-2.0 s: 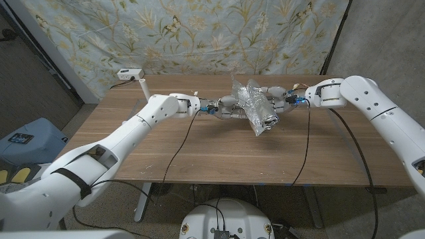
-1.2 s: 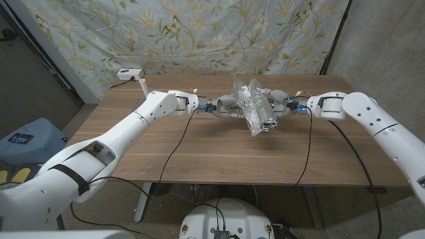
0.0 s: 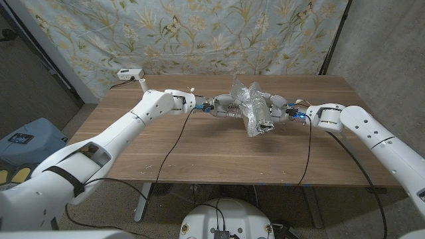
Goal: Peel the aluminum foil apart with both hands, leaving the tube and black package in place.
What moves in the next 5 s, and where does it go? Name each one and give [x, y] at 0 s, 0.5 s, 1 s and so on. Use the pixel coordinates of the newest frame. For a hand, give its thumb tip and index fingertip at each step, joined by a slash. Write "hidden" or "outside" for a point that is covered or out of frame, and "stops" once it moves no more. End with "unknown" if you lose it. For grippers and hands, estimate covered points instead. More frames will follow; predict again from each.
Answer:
right hand: [261, 94]/[256, 101] [262, 94]/[257, 102] [264, 94]/[259, 102] [269, 91]/[264, 100] [269, 89]/[264, 100] [269, 89]/[265, 100] [269, 91]/[265, 101] [269, 93]/[265, 103] [269, 92]/[266, 103] [271, 91]/[268, 102] [273, 89]/[269, 101]

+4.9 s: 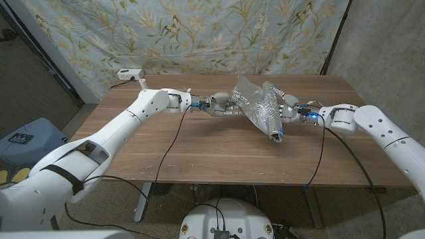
left hand: [234, 99]/[238, 97] [234, 98]/[237, 96] [233, 98]/[236, 96] [232, 97]/[235, 96] [231, 96]/[234, 95] [230, 96]/[233, 95] [229, 96]/[232, 95] stops
right hand: [273, 89]/[269, 101] [275, 88]/[270, 101] [275, 90]/[270, 102] [277, 90]/[271, 102] [279, 90]/[273, 102] [280, 90]/[275, 102] [280, 91]/[275, 103] [280, 93]/[275, 105] [280, 94]/[276, 106] [283, 92]/[278, 104] [285, 90]/[280, 102]

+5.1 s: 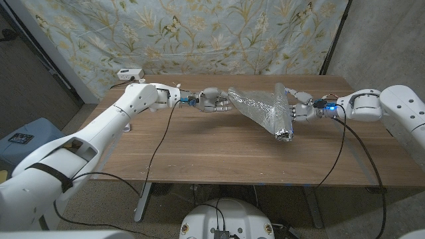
left hand: [226, 95]/[229, 94] [225, 95]/[227, 94] [223, 95]/[225, 94] [222, 96]/[224, 94] [222, 95]/[224, 94] [222, 95]/[225, 94] [222, 95]/[224, 94] [220, 96]/[222, 94] [216, 96]/[218, 94] [213, 97]/[215, 96] [209, 98]/[212, 96]

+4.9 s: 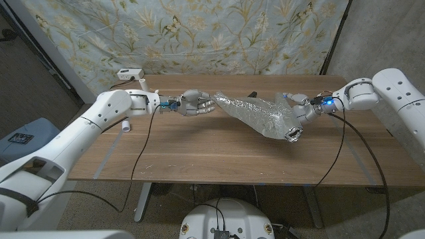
aluminum foil roll: [266, 116] [264, 117] [262, 118] [260, 119] [258, 120] [255, 119] stops
left hand: [210, 98]/[212, 96] [207, 98]/[210, 97] [203, 99]/[207, 98] [201, 100]/[204, 98] [198, 101]/[201, 100] [195, 102]/[197, 100] [192, 102]/[195, 101] stops

